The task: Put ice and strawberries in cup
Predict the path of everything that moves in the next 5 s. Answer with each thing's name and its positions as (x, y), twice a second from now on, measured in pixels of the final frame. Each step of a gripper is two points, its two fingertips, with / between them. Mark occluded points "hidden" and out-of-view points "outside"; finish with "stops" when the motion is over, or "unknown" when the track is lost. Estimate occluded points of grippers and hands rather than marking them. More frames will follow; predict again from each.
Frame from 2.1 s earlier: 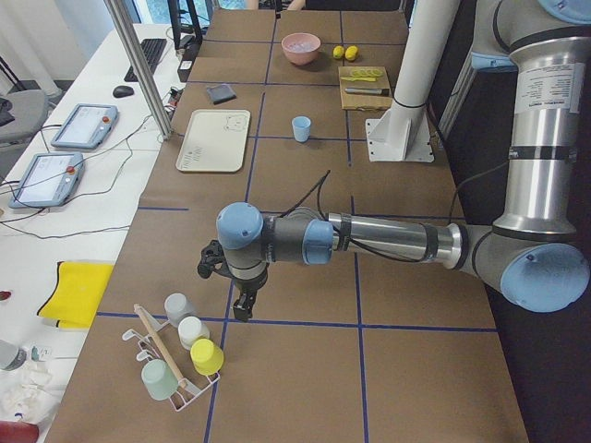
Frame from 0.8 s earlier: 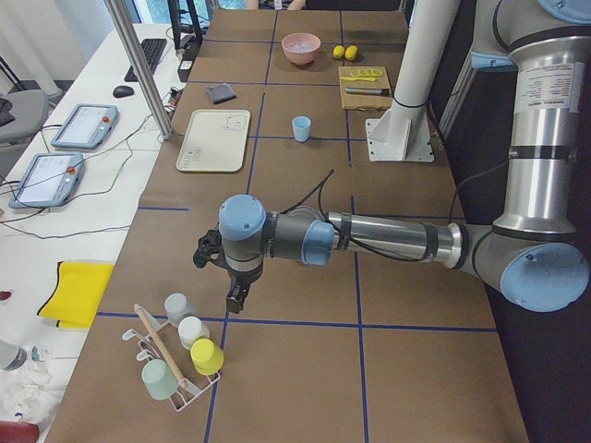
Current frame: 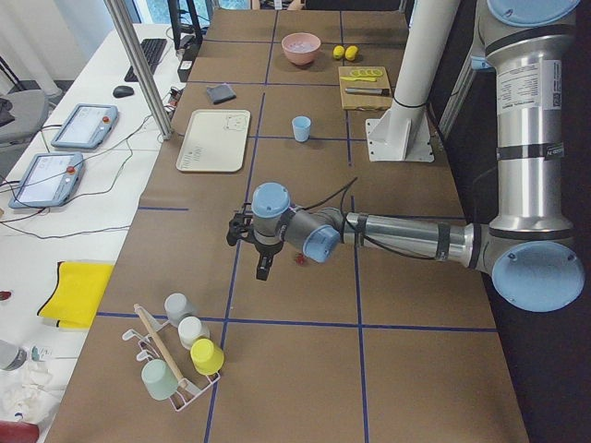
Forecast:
left gripper: (261, 280)/(264, 266) (281, 272)/(283, 260) (294, 267)/(296, 256) (297, 266)/(298, 257) (299, 265)/(300, 258) (301, 257)/(302, 251) (303, 243)/(303, 238) (305, 228)/(305, 224) (304, 185)/(304, 182) (304, 142)/(304, 139) (301, 119)/(301, 116)

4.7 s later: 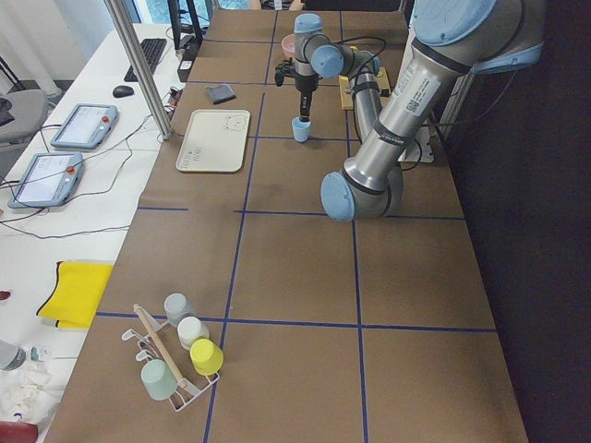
left gripper: (304, 122)/(304, 119) (299, 117)/(299, 114) (296, 116)/(296, 112) (296, 119)/(296, 115) (295, 123)/(295, 118) (280, 145)/(285, 136) (255, 182)/(267, 166) (229, 219)/(249, 197) (219, 280)/(241, 254) (216, 341)/(237, 314) (233, 343)/(243, 322)

